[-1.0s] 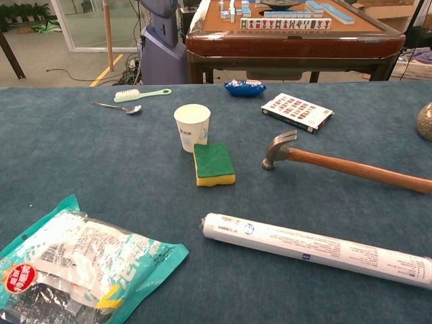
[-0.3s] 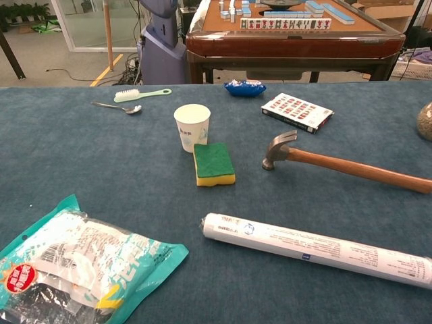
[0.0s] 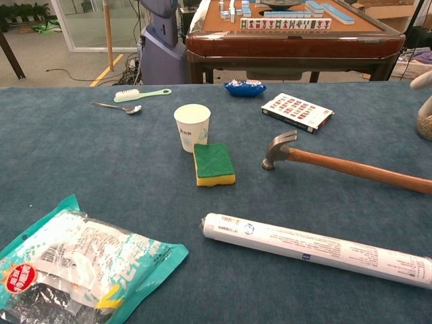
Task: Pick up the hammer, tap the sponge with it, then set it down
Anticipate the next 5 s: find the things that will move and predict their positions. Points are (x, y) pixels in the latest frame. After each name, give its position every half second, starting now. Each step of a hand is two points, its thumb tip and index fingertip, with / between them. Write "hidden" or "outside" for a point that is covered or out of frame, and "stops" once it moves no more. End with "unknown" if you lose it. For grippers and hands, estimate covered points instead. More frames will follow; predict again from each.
claw hammer with wooden handle: (343, 165) (343, 165) (343, 165) (343, 165) (343, 164) (344, 162) (347, 158) (340, 139) (334, 127) (327, 127) (304, 124)
five-fingered robot hand: (431, 138)/(411, 86) (373, 157)/(344, 127) (337, 165)/(318, 144) (318, 169)/(305, 154) (315, 165)/(306, 157) (316, 163)/(306, 163) (318, 159)/(308, 162) (319, 146)/(308, 149) (315, 135)/(304, 140) (302, 132)/(291, 138) (275, 127)/(263, 133)

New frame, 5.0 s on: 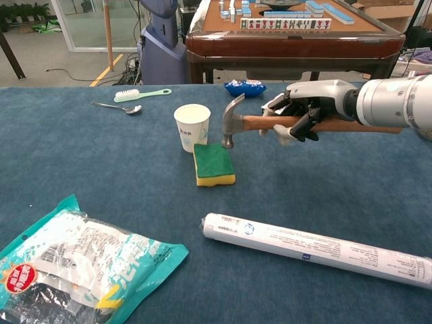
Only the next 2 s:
claw hammer with wooden handle: (304, 124) (290, 140) (317, 124) (343, 130) (348, 153)
five-fingered robot hand: (275, 127)/(263, 133) (261, 146)/(250, 151) (284, 128)/(272, 134) (315, 134)/(302, 139) (332, 138)/(315, 116)

